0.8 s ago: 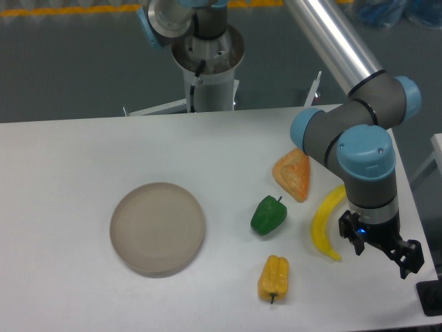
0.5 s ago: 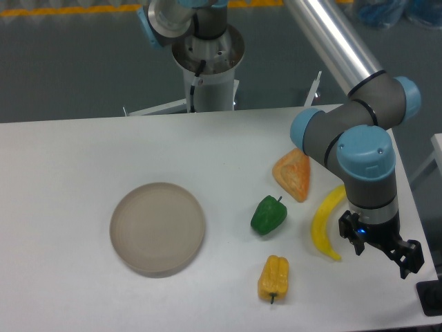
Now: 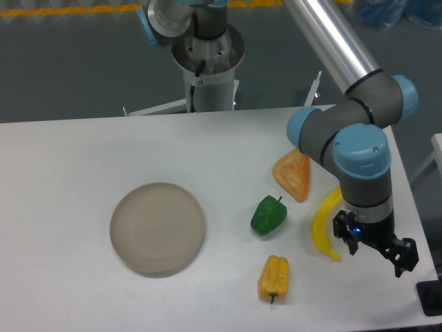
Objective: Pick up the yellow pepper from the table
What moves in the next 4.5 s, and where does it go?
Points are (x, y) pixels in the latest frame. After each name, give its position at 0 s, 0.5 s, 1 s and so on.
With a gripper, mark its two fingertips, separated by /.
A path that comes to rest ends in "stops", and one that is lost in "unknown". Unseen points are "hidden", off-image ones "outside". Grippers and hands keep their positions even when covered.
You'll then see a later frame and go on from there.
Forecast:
yellow pepper: (274, 279) (274, 279) (274, 279) (274, 279) (274, 279) (274, 279) (274, 279) (274, 279) (273, 279) (286, 271)
gripper: (400, 273)/(357, 251) (388, 263)/(343, 244) (345, 234)/(300, 223) (325, 249)/(282, 243) (307, 265)/(266, 257) (300, 269)/(260, 260) (297, 272)/(258, 263) (294, 273)/(255, 264) (288, 275)/(262, 269) (285, 274)/(268, 270)

